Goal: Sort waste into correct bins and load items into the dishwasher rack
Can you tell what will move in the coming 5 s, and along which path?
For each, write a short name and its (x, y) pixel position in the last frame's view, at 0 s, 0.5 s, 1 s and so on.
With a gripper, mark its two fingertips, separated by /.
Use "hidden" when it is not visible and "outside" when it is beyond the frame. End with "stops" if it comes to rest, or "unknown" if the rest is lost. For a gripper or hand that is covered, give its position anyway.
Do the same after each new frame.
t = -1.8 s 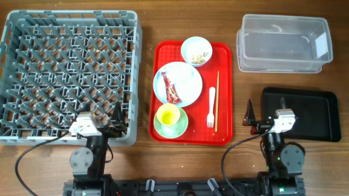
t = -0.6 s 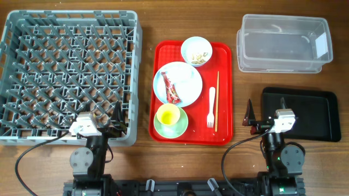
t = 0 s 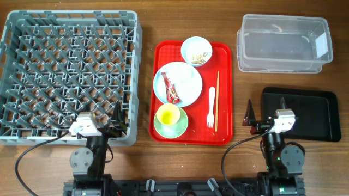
robot's left gripper: (89, 105)/(116, 103) (89, 105)/(116, 103) (89, 105)/(116, 103) (89, 105)/(116, 103) (94, 103)/(120, 103) (130, 107)/(146, 121) (134, 111)/(150, 125) (113, 102)/(137, 111) (106, 101)/(133, 110) stops
robot's right gripper: (250, 100)/(281, 98) (250, 100)/(281, 98) (250, 100)/(281, 98) (250, 100)/(281, 98) (250, 100)/(281, 98) (250, 100)/(281, 98) (250, 100)/(281, 98) (250, 100)/(281, 98) (247, 100)/(276, 97) (264, 99)/(272, 88) (205, 44)/(227, 44)

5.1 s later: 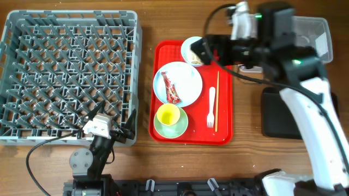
crumpled white napkin: (178, 74) (178, 74) (178, 74) (179, 76) (200, 31) (263, 42) hidden (265, 45) stops
red snack wrapper: (171, 89) (171, 89) (171, 89) (171, 91) (166, 89) (166, 89) (166, 89) (166, 89) (169, 91) (176, 81) (235, 57)
robot's right gripper: (190, 47)/(214, 47) (179, 61)/(198, 77) (173, 72)/(186, 80) (182, 80)/(182, 80) (212, 39)/(212, 39) (266, 19)/(278, 41) (195, 42)/(216, 54) (153, 88)/(176, 91) (164, 93)/(176, 94) (181, 80)/(182, 81) (277, 30)/(277, 30)

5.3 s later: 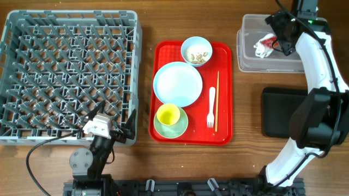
red snack wrapper: (271, 42) (280, 48) (280, 48) (280, 48) hidden hidden hidden hidden hidden hidden hidden
robot's left gripper: (105, 101)/(133, 109) (105, 101)/(133, 109) (105, 101)/(133, 109) (105, 101)/(133, 109) (109, 102)/(136, 112) (139, 114)/(153, 145) (149, 78)/(158, 89) (153, 80)/(176, 82) (176, 101)/(203, 116) (171, 110)/(187, 114) (168, 118)/(182, 121)
robot's right gripper: (272, 21)/(285, 43) (255, 34)/(273, 56) (175, 83)/(199, 84) (178, 80)/(205, 82) (261, 50)/(290, 63) stops

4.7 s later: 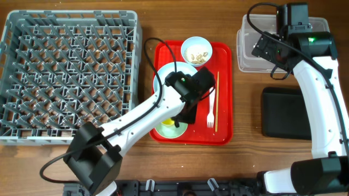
yellow cup: (168, 115) (168, 115) (168, 115) (168, 116) (168, 116) hidden (135, 75) (110, 56) (95, 45) (94, 49) (91, 64)
robot's left gripper: (168, 114)/(185, 118) (169, 120)/(180, 123) (174, 120)/(179, 121) (173, 119)/(181, 121) (176, 120)/(176, 120) (175, 110)/(175, 110) (143, 70)/(143, 70) (92, 32)/(92, 32) (96, 37)/(96, 36) (86, 49)/(86, 49) (67, 61)/(67, 61)

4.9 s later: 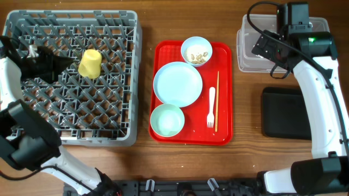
robot's left gripper: (73, 60)/(73, 60) (83, 34)/(83, 34) (97, 44)/(97, 44) (84, 53)/(84, 53) (71, 49)/(71, 49) (79, 98)/(96, 88) (99, 119)/(124, 107) (144, 128)/(165, 125) (165, 129)/(183, 130) (174, 121)/(187, 123) (173, 125)/(182, 127)

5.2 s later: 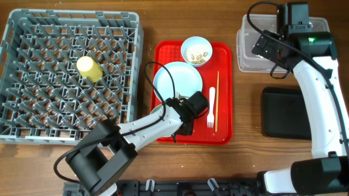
green bowl: (166, 120) (174, 119) (182, 118) (190, 117) (192, 105) (189, 92) (162, 69) (104, 55) (68, 71) (62, 73) (62, 72)
robot's left gripper: (174, 126)/(181, 128) (179, 127)/(179, 127) (200, 127)/(200, 127) (202, 108)/(202, 108) (194, 95)/(194, 95) (194, 82)/(194, 82) (163, 57)/(163, 57) (93, 43)/(93, 43) (51, 59)/(51, 59) (57, 68)/(57, 68) (56, 65)/(56, 65)

